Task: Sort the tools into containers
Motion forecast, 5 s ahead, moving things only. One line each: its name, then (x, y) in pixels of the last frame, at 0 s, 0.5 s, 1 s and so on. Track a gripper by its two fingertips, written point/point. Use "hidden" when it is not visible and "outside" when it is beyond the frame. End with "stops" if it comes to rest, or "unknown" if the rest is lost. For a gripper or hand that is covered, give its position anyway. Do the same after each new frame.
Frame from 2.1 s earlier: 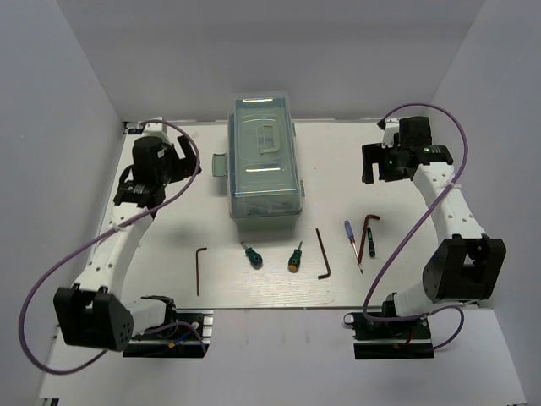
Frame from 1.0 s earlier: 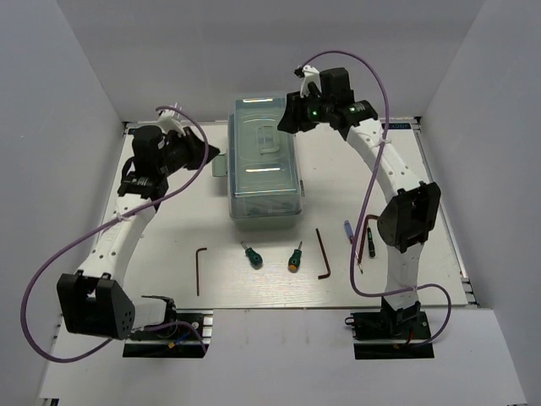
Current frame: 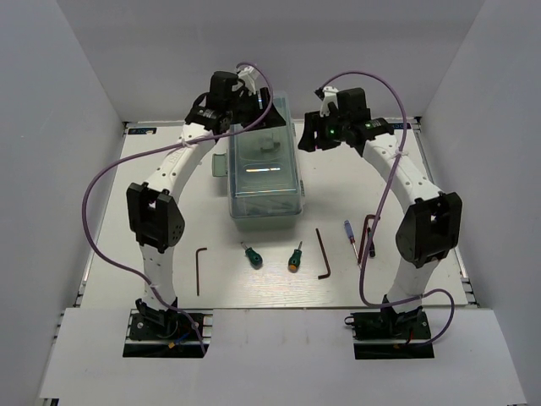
robot's left gripper: (271, 125)/(284, 123) (272, 135)/(285, 133) (272, 138)/(283, 137) (281, 136)/(290, 135) (287, 135)/(295, 133) (288, 134)/(294, 130) (287, 133)/(292, 129) (287, 133)/(292, 129) stops
robot's right gripper: (300, 146)/(314, 143) (297, 156)/(310, 155) (293, 158)/(305, 157) (288, 160)/(298, 160) (291, 162)/(301, 162) (291, 162)/(301, 162) (291, 162)/(301, 162) (294, 150)/(304, 150) (289, 138)/(299, 139) (289, 134)/(298, 136) (286, 134)/(295, 135)

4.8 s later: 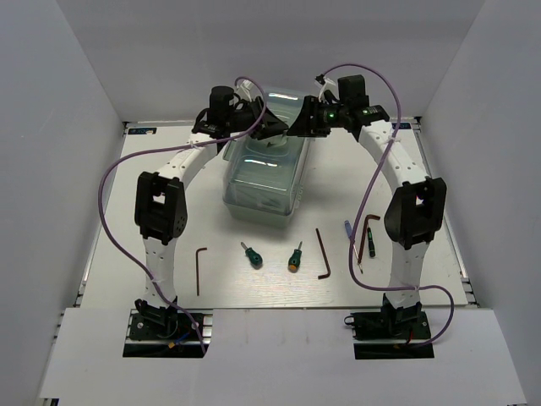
green toolbox with clear lid: (267, 158) (266, 158) (266, 157) (266, 157) (270, 157) (285, 153) (296, 150) (301, 148) (302, 146) (304, 145) (307, 147)
robot's left gripper: (285, 132)/(289, 128) (283, 132)/(287, 129) (283, 133)/(287, 130) (280, 133)/(286, 127) (234, 124)/(248, 115) (221, 165)/(235, 155) (244, 165)/(247, 162) (243, 160)/(244, 159) (226, 156)/(226, 155) (207, 157)/(212, 147) (204, 154)/(212, 146)
robot's right gripper: (286, 134)/(296, 135) (284, 134)/(294, 134) (273, 142)/(283, 141) (275, 141)/(280, 142) (277, 136)/(280, 137) (305, 126)/(307, 126) (311, 127)/(313, 128) (345, 116)/(348, 116) (363, 132)/(365, 132) (363, 138)/(374, 139) (377, 145)/(390, 145)

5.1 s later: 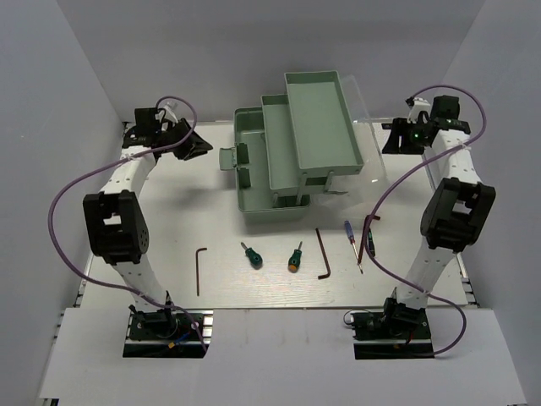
slim black and green screwdriver: (370, 239) (370, 239) (371, 239) (372, 239) (370, 241) (353, 223) (298, 173) hidden (261, 192) stops
robot's left gripper: (208, 151)/(212, 147) (233, 154)/(243, 153) (262, 191)/(274, 195) (271, 210)/(284, 215) (276, 222)/(290, 228) (264, 241)/(278, 246) (269, 233)/(276, 237) (278, 227)/(290, 232) (337, 221)/(342, 224) (337, 245)/(347, 250) (340, 244)/(352, 248)
robot's right gripper: (383, 152)/(397, 152) (395, 188)/(395, 188) (369, 253)/(378, 251) (369, 248)/(379, 245) (375, 249)/(375, 249) (354, 227)/(355, 225) (292, 171)/(293, 170) (267, 160)/(276, 156) (363, 162)/(363, 162) (396, 216)/(405, 216) (392, 221)/(401, 221)

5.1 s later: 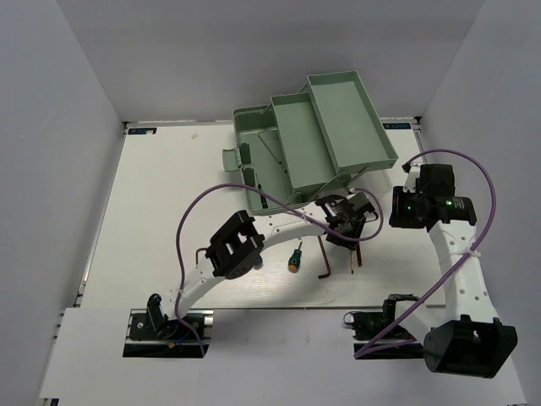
blue-handled screwdriver: (352, 244) (351, 244) (348, 243) (340, 241) (331, 244) (320, 245) (303, 227) hidden hidden (279, 179) (280, 179)
large brown hex key: (358, 237) (358, 237) (358, 237) (358, 237) (358, 237) (358, 237) (358, 237) (358, 237) (358, 238) (359, 241) (352, 256)
medium brown hex key: (323, 255) (323, 255) (323, 255) (322, 255) (317, 255) (311, 255) stops
robot's left gripper: (340, 244)/(352, 248) (345, 241)/(357, 245) (340, 235)/(352, 239) (334, 234)/(339, 236) (327, 243)/(330, 244) (333, 241)/(336, 242) (287, 205)/(291, 206) (253, 148)/(257, 147) (248, 156)/(258, 154) (245, 159)/(264, 158) (257, 197)/(275, 203)
robot's right gripper: (391, 222)/(400, 222) (391, 224)/(400, 225) (392, 223)/(401, 225) (390, 223)/(399, 225) (379, 223)/(390, 224) (373, 220)/(383, 218) (372, 236)/(378, 233) (359, 253)/(369, 248) (358, 243)/(365, 241) (362, 246)/(362, 246) (358, 265)/(358, 264)

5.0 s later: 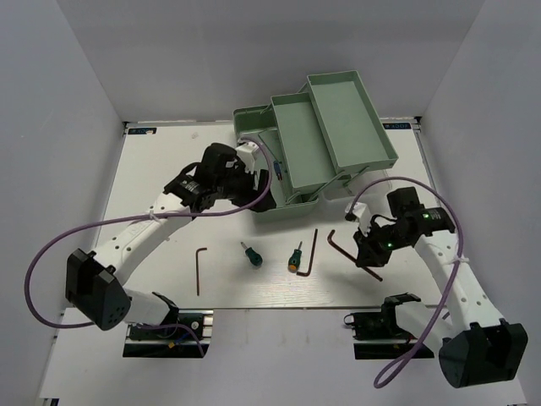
large brown hex key: (352, 256) (323, 168) (307, 162) (296, 158) stops
medium brown hex key: (311, 255) (311, 255) (311, 255) (312, 255) (314, 256) (323, 254) (313, 181) (307, 149) (314, 158) stops
stubby green screwdriver with orange cap: (295, 258) (295, 258) (295, 258) (295, 258) (294, 255) (294, 244) stops
robot's left gripper: (257, 198)/(275, 205) (288, 223)/(305, 233) (298, 233)/(318, 244) (311, 245)/(321, 252) (319, 248)/(319, 248) (336, 249)/(336, 249) (329, 189)/(329, 189) (301, 113)/(301, 113) (297, 125)/(312, 123) (204, 224)/(213, 221) (196, 262)/(210, 258)
robot's right gripper: (357, 263)/(357, 262) (324, 174)/(325, 174) (299, 150)/(312, 147) (336, 127)/(349, 124) (357, 136)/(370, 135) (375, 142)/(389, 143) (391, 149)/(407, 151) (377, 193)/(377, 193) (349, 220)/(355, 212) (335, 205)/(336, 204) (327, 223)/(333, 217)

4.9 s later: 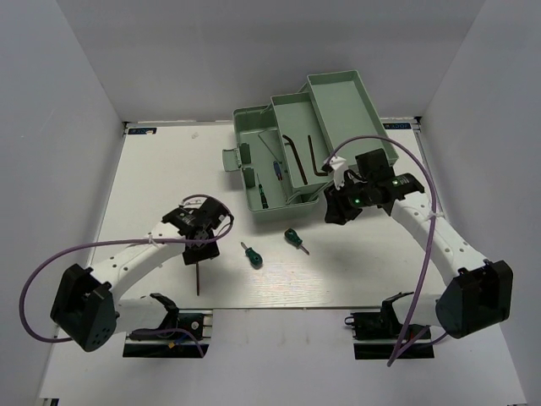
thin brown hex key: (198, 270) (198, 270) (204, 267) (216, 238) (271, 147) (298, 142) (302, 155) stops
stubby green screwdriver with orange cap: (295, 240) (295, 240) (295, 240) (295, 240) (295, 240) (295, 240) (295, 240) (295, 243) (296, 249) (317, 133) (360, 139)
robot's left gripper: (195, 261)/(209, 257) (192, 274)/(203, 270) (204, 268)/(204, 268) (213, 246)/(213, 246) (265, 146)/(265, 146) (296, 142)/(298, 142) (270, 138)/(286, 134) (217, 221)/(235, 215) (225, 243)/(244, 233) (236, 262)/(257, 253) (243, 256)/(264, 249)
robot's right gripper: (326, 220)/(332, 214) (331, 228)/(337, 222) (332, 228)/(338, 223) (333, 227)/(340, 221) (334, 236)/(342, 226) (332, 241)/(341, 229) (306, 248)/(316, 231) (289, 253)/(300, 236) (293, 253)/(297, 246) (313, 142)/(321, 137) (345, 138)/(365, 133)

